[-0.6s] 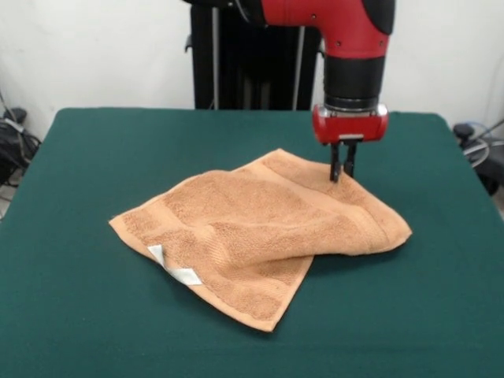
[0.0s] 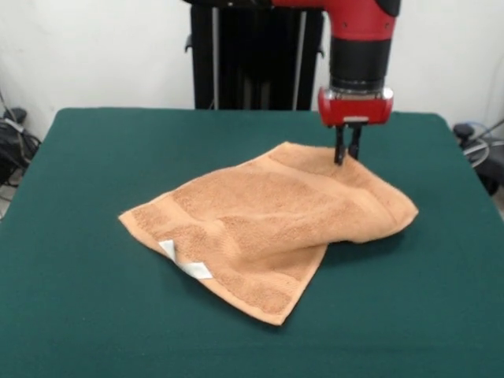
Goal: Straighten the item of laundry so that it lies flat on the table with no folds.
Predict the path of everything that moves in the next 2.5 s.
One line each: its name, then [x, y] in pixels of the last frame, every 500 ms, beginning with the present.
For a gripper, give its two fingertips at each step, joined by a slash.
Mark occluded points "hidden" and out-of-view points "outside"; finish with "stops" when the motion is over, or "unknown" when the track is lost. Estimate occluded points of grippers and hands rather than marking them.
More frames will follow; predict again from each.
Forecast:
orange towel: [269, 219] [285, 205] [287, 200] [288, 209] stops
gripper: [351, 157]/[351, 157] [355, 127]/[355, 127] [351, 124]/[334, 124] [352, 122]/[327, 121] [355, 114]/[329, 114] [362, 98]/[336, 97]

